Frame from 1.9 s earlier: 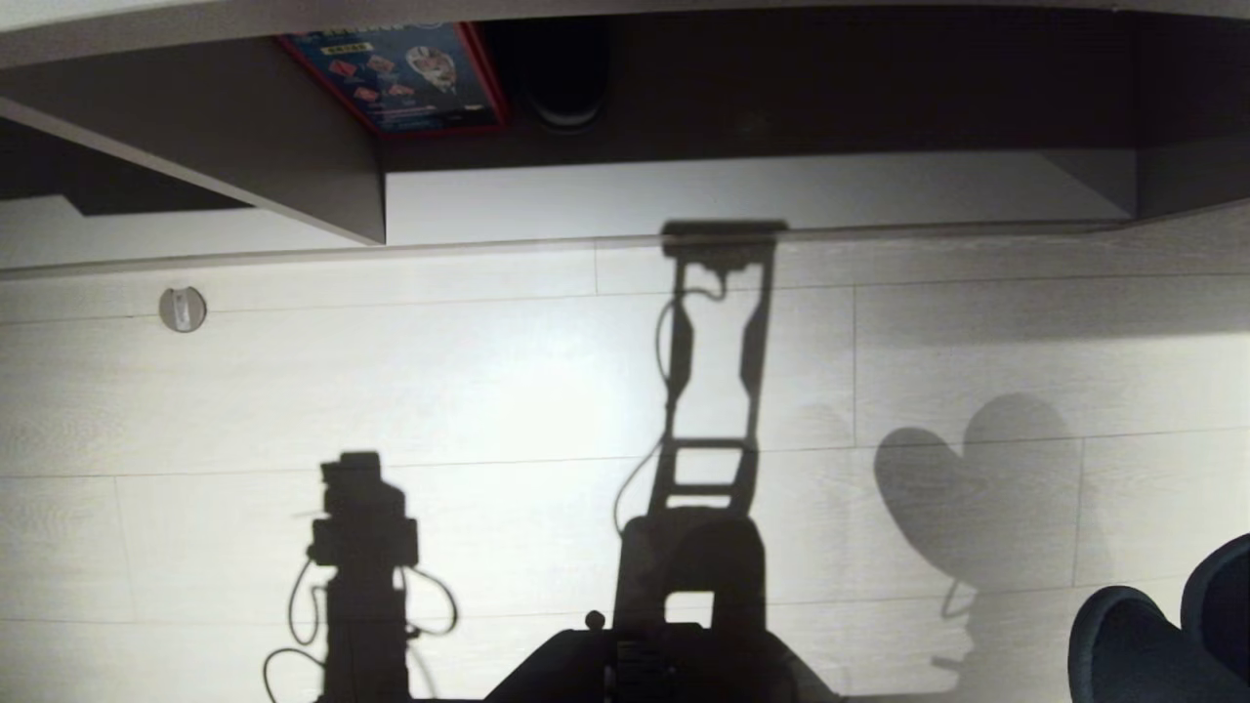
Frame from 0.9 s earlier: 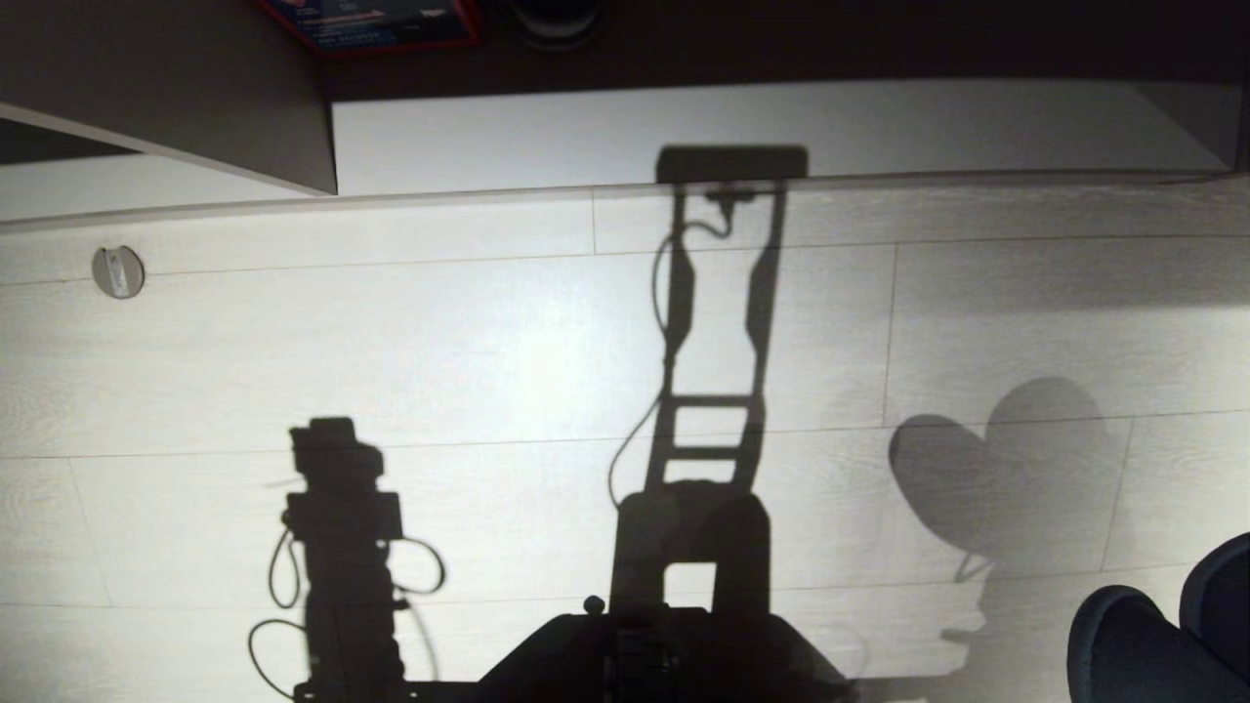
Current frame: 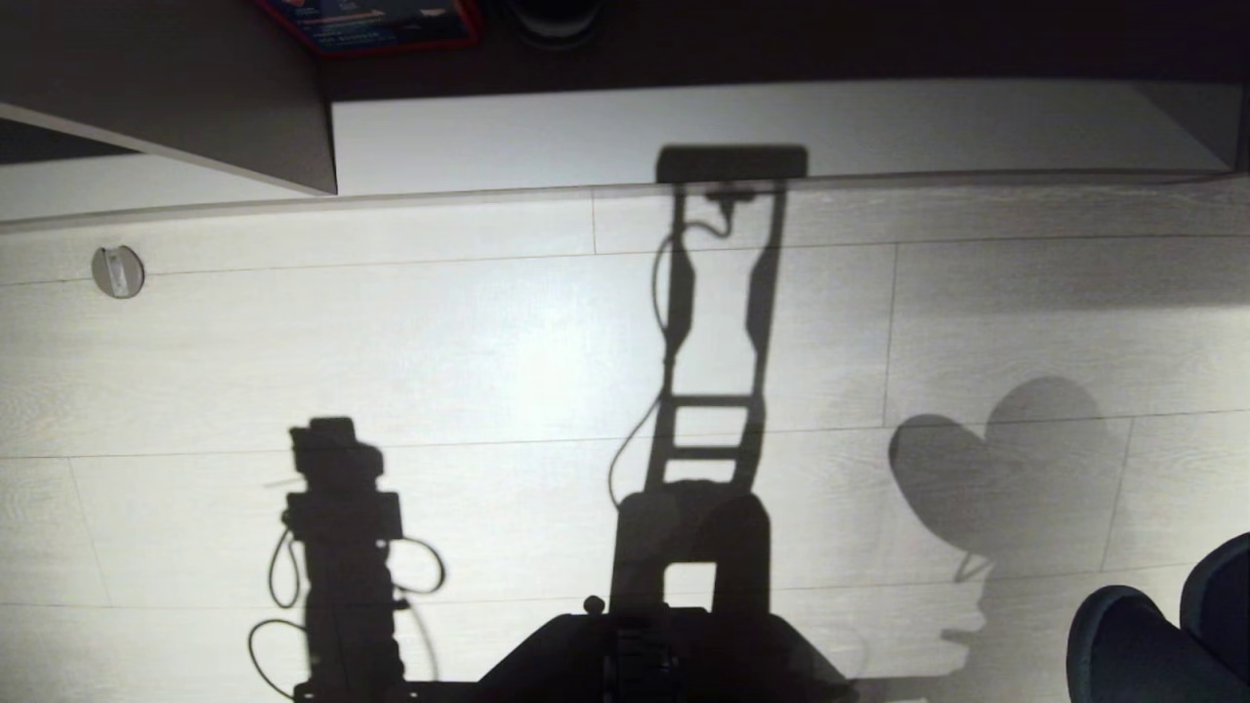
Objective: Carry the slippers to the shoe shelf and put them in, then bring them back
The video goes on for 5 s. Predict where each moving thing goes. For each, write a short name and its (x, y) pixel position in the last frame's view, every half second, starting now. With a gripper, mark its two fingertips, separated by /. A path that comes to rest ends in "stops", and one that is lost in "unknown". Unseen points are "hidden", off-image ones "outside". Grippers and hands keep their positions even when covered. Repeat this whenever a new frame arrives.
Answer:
dark blue slipper: (1144, 654) (1193, 622) (1238, 400) (1177, 409) (1143, 398) (1119, 401) (1103, 384) (1075, 359) (1053, 291) (1049, 218) (1032, 155)
dark blue slipper: (1221, 603) hidden hidden (1229, 281) (1207, 259) (1196, 278) (1189, 286) (1169, 299) (1158, 242) (1149, 181) (1129, 133)
robot's right gripper: outside outside outside outside (1193, 378)/(1198, 377) (1148, 367)/(1153, 367) (1120, 339)/(1125, 338) (1087, 314)/(1091, 313) (1074, 248)/(1078, 247) (1075, 172)/(1080, 171) (1064, 110)/(1068, 109)

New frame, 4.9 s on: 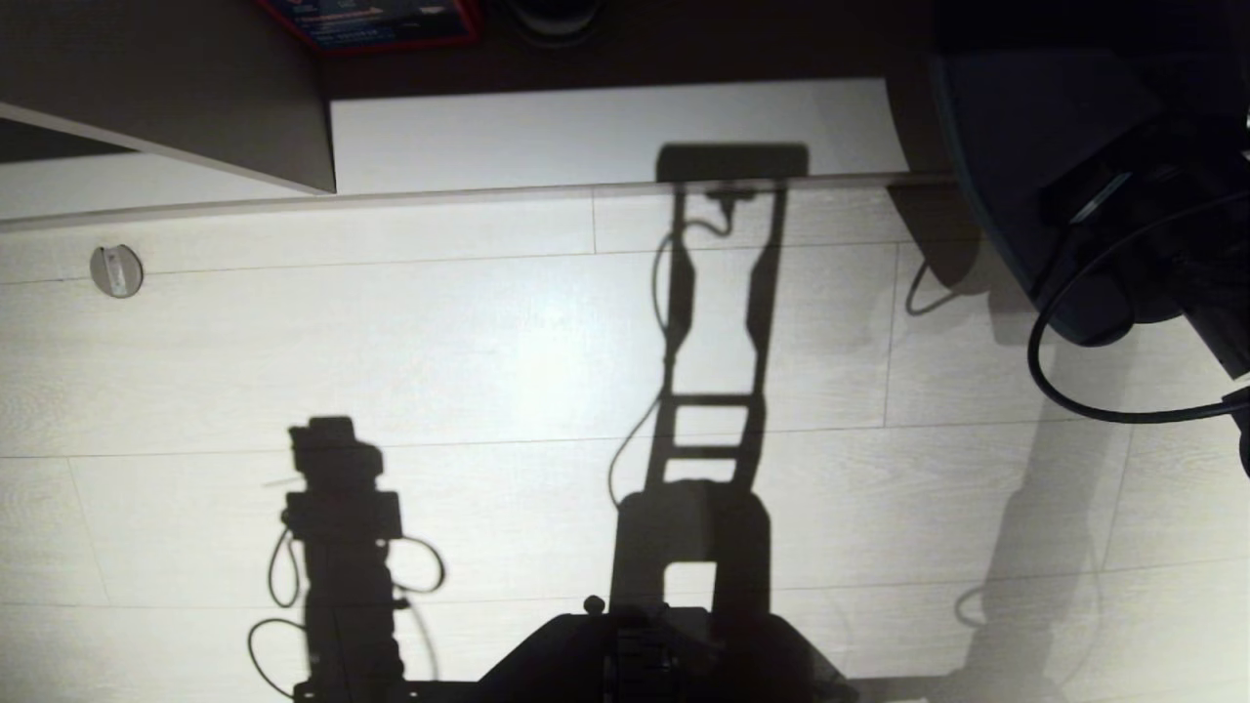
dark blue slipper: (1037, 160) (1017, 142) (1012, 129) (1022, 117) (1025, 107) (1019, 105) (1012, 102) stops
dark blue slipper: (1135, 137) (1115, 124) (1109, 115) (1114, 107) (1121, 102) (1118, 100) (1115, 98) (1113, 98) (1117, 98) (1123, 99) (1129, 101)
robot's right gripper: (1074, 108)/(1079, 107) (1043, 111)/(1047, 111) (1046, 91)/(1050, 91) (1064, 67)/(1068, 67) (1081, 46)/(1086, 46) (1077, 45)/(1081, 45) (1061, 41)/(1100, 43) (1041, 36)/(1131, 39) (1042, 34)/(1155, 38) (1040, 52)/(1164, 53) (1049, 56)/(1179, 55)

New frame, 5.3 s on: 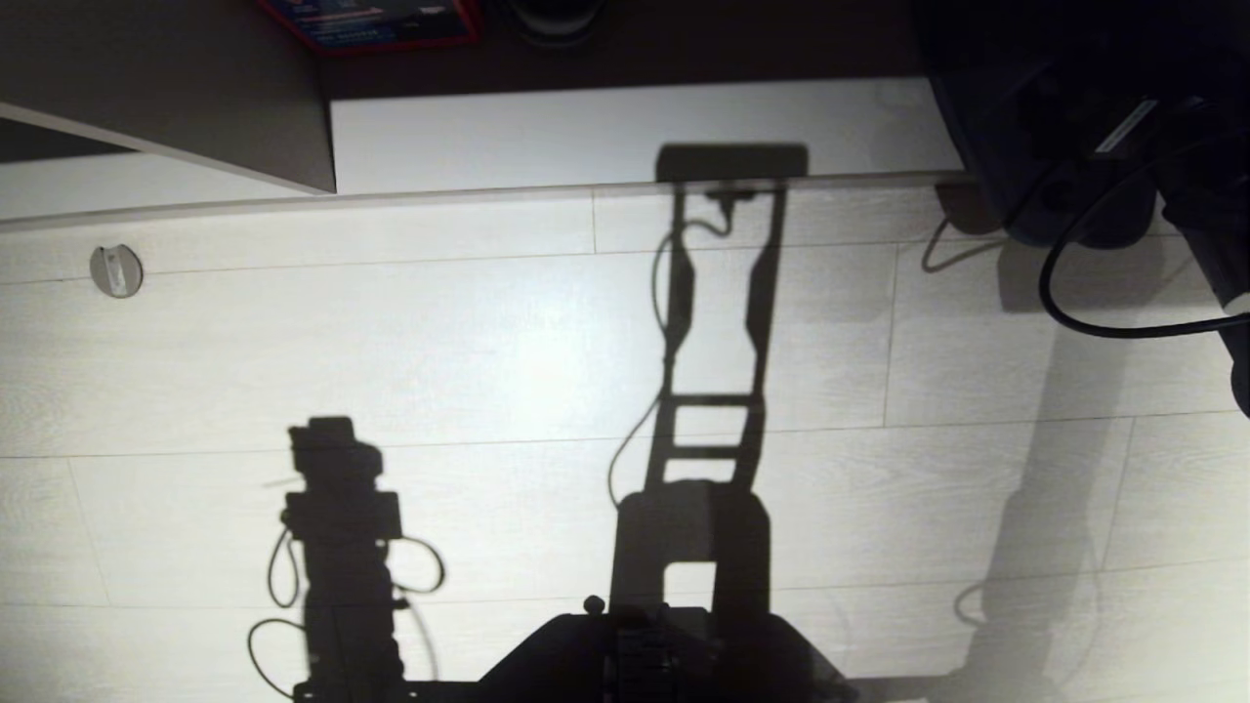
robot's right gripper: (1064, 50)/(1198, 50) (1090, 53)/(1234, 51) (1120, 51)/outside (1116, 70)/outside (1118, 148)/(1242, 124) (1162, 284)/(1167, 283) (1208, 407)/(1213, 406) outside outside outside outside

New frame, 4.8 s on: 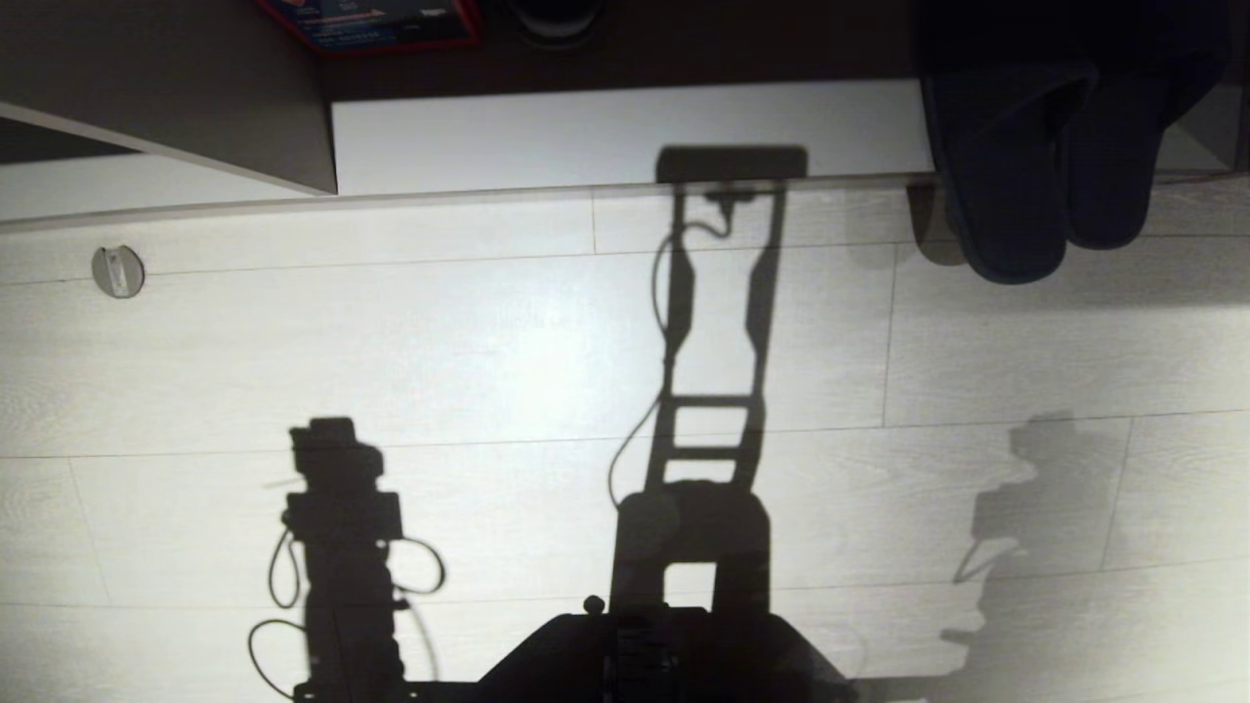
robot's right gripper: outside outside outside outside outside outside outside (1218, 326)/(1222, 326) (1149, 315)/(1204, 317) (1122, 279)/(1232, 283) (1107, 246)/(1228, 257)

